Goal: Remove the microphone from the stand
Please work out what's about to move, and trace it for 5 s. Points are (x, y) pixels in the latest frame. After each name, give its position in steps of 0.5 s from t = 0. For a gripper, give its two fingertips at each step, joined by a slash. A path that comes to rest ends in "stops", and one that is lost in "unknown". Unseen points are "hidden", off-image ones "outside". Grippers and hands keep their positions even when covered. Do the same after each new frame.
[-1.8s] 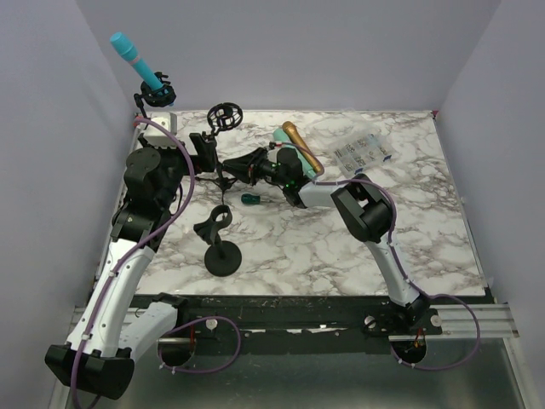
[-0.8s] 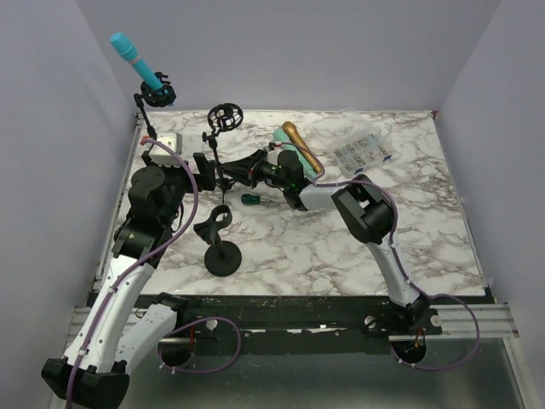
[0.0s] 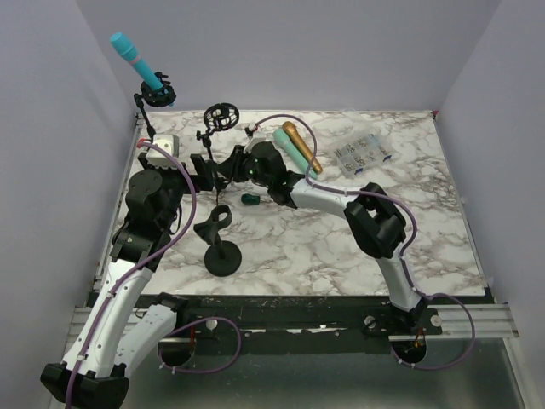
robot's left gripper: (179, 159)/(210, 159) (178, 159)/(209, 159) (177, 159)/(209, 159) (177, 159)/(209, 159) (178, 159)/(209, 160) (177, 159)/(208, 160) (175, 160)/(207, 159) (175, 160)/(207, 159) (176, 160)/(208, 159) (159, 156)/(190, 146) (128, 104)/(153, 86)
robot's right gripper: (219, 167)/(223, 166) (224, 166)/(228, 163) (228, 165)/(232, 161) (229, 169)/(246, 156) (230, 155)/(255, 142) (211, 100)/(244, 90) (212, 123)/(241, 111) (216, 121)/(246, 109) (255, 165)/(283, 158) (267, 201)/(292, 192) (273, 212)/(297, 201)

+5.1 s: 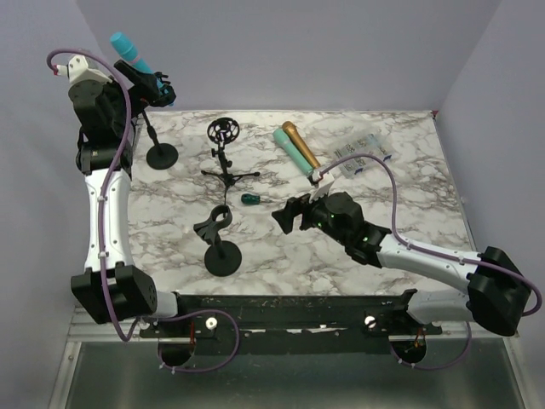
blue microphone: (141, 67) (141, 67) (139, 65) (130, 52) (122, 43) (187, 96) (265, 163) (280, 187) (288, 196) (290, 198) (293, 197)
robot's left gripper: (127, 93)/(151, 75) (127, 78)/(148, 61) (130, 66)/(139, 58) (129, 60)/(136, 55) (105, 22)/(115, 18) (194, 96)/(200, 95) (267, 156)/(271, 156) (282, 178)/(285, 179) (291, 189)/(294, 190) (290, 191)/(297, 192) (261, 171)/(282, 178)
robot's right gripper: (274, 211)/(298, 200) (275, 212)/(299, 200) (278, 215)/(303, 203) (278, 211)/(303, 199) (284, 207)/(308, 196) (289, 206)/(313, 199) (284, 207)/(302, 200) (277, 200)/(291, 195) (283, 198)/(289, 195) (285, 197)/(292, 195) (288, 195)/(297, 193)

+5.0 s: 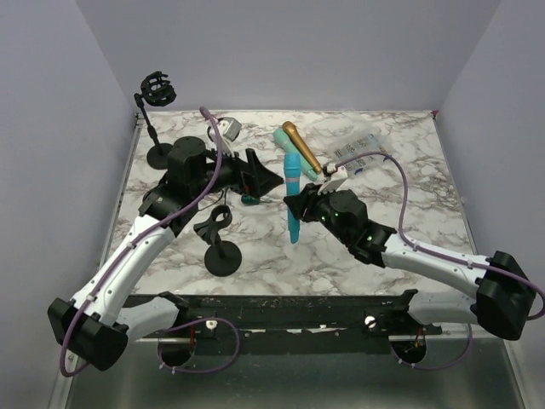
blue microphone: (293, 197) (292, 167) (280, 168) (281, 163) stops
robot's left gripper: (262, 172)/(283, 179) (212, 156)/(242, 162) (195, 152)/(227, 155) (194, 151)/(227, 153) (193, 152)/(225, 153) (186, 150)/(219, 151) (157, 127)/(188, 118) (146, 126)/(165, 111) (126, 110)/(143, 102) (125, 112)/(141, 106) (127, 99)/(137, 96)
robot's right gripper: (288, 195)/(297, 194) (286, 168)/(296, 165) (277, 169)/(285, 165) (277, 164)/(285, 160) (273, 162)/(290, 153) (287, 188)/(307, 183) (293, 205)/(311, 199) (292, 208)/(309, 202) (288, 216)/(304, 210) stops

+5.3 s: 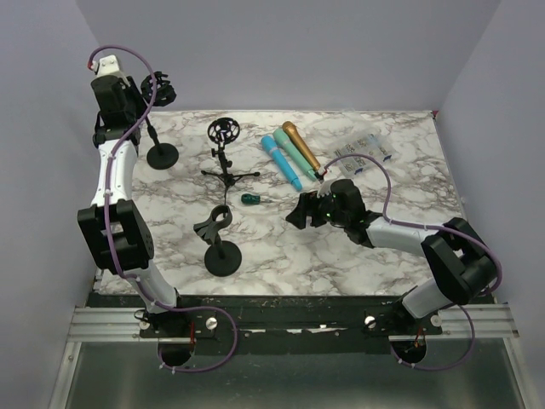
robot's left gripper: (129, 101)/(139, 98) (136, 105)/(142, 103) (131, 114)/(152, 106) (118, 84)/(137, 76) (130, 97)/(144, 90) (134, 99)/(145, 92) (138, 101)/(147, 94) (137, 104)/(144, 97) (137, 107)/(143, 99) (136, 111)/(145, 100) (134, 114)/(148, 97)

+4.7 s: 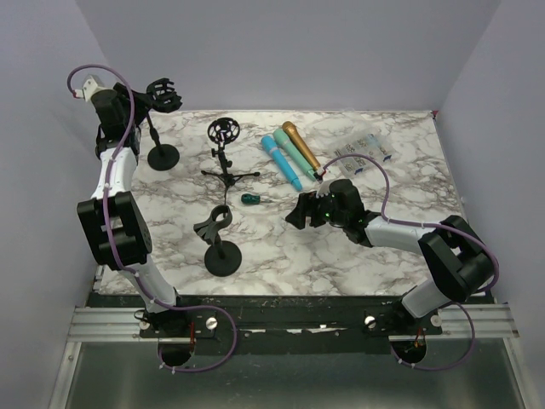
robot's left gripper: (136, 112)/(145, 100) (133, 114)/(149, 97) (126, 108)/(145, 91) (124, 87)/(133, 80) (135, 99)/(146, 90) (132, 104)/(146, 92) (132, 94)/(150, 80) (133, 97)/(152, 82) (143, 113)/(156, 99) (144, 114)/(155, 100) (138, 112)/(153, 96)

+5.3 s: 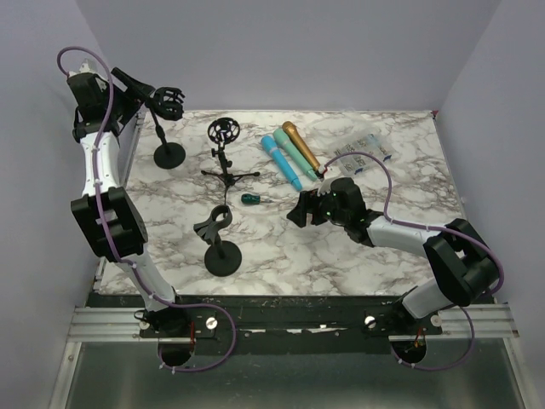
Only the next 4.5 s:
robot's left gripper: (139, 105)/(152, 87) (151, 112)/(156, 94) (144, 106)/(145, 89) (146, 105)/(147, 95) (147, 105)/(148, 96) (147, 107)/(149, 98) (154, 127)/(156, 119) (149, 141)/(159, 118) (137, 121)/(154, 99) (190, 154)/(215, 151)
robot's right gripper: (288, 214)/(305, 209) (288, 214)/(305, 209) (288, 214)/(305, 209) (288, 215)/(305, 210) (288, 215)/(305, 209) (287, 215)/(305, 210) (287, 216)/(305, 211) (287, 216)/(305, 211) (290, 211)/(310, 207) (319, 196)/(344, 195)

